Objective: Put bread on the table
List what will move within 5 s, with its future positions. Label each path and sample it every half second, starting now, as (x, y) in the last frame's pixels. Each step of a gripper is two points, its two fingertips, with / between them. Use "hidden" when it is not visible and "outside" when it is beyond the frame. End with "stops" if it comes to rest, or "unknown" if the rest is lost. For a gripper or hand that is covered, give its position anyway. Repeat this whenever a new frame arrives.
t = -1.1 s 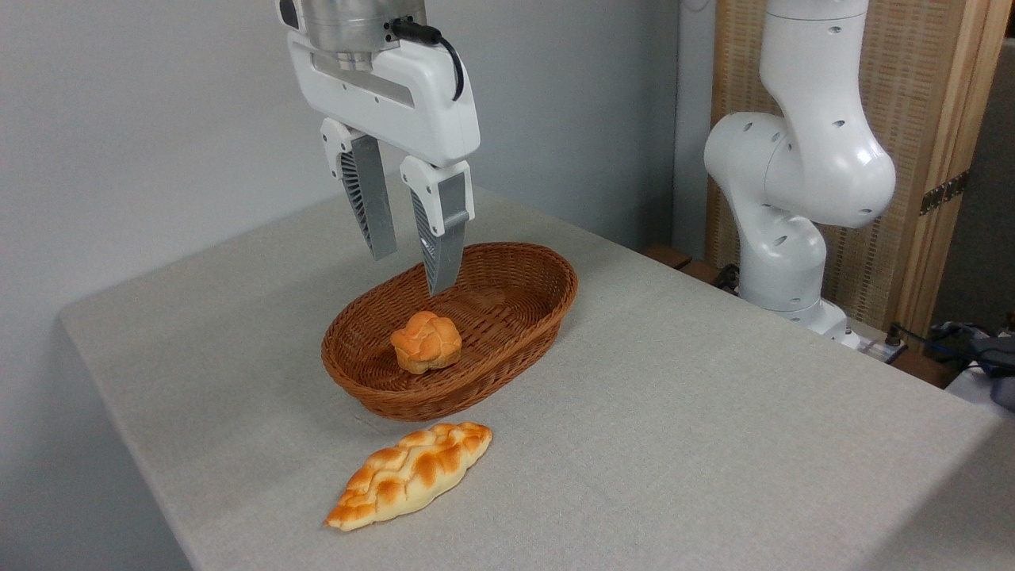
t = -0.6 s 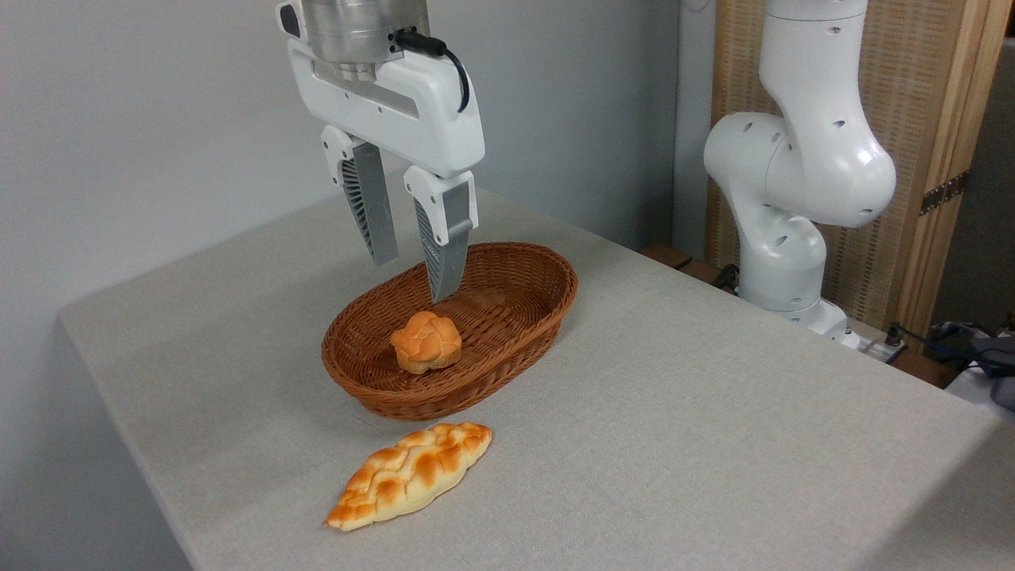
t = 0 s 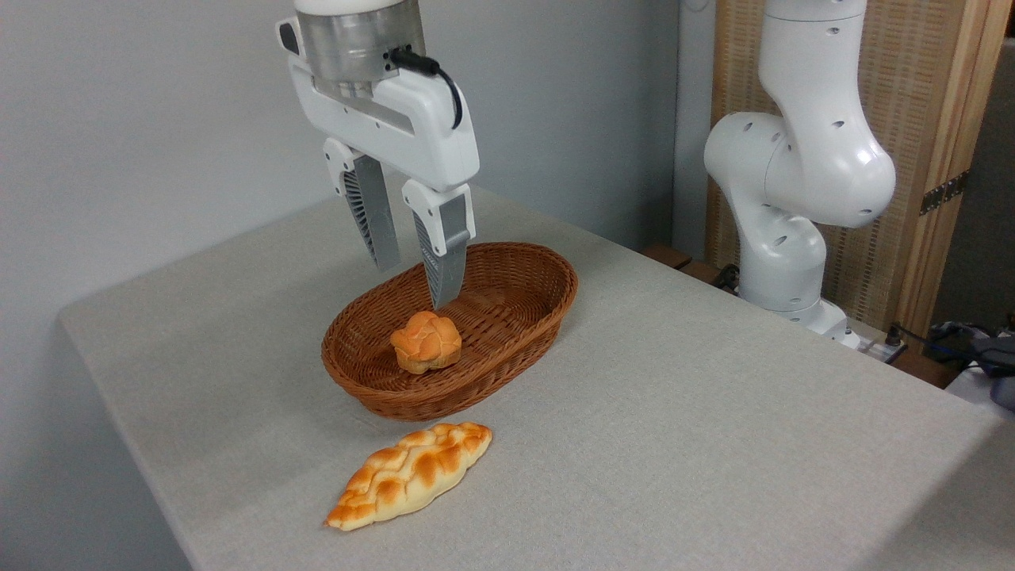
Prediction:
round orange bread roll: (427, 343) (427, 343) (428, 343) (429, 343) (432, 342) (438, 340) (462, 366) (491, 400) (520, 433) (507, 458) (507, 466)
white gripper with gray fingers: (387, 270)/(442, 308) (389, 280)/(429, 316) (411, 300)/(442, 336) (422, 316)/(451, 351) (427, 321)/(453, 353) (435, 319)/(455, 343) (457, 343)/(480, 366) (484, 374)/(510, 397) (511, 404)/(541, 428) (496, 400)/(541, 434) (446, 350)/(503, 381)

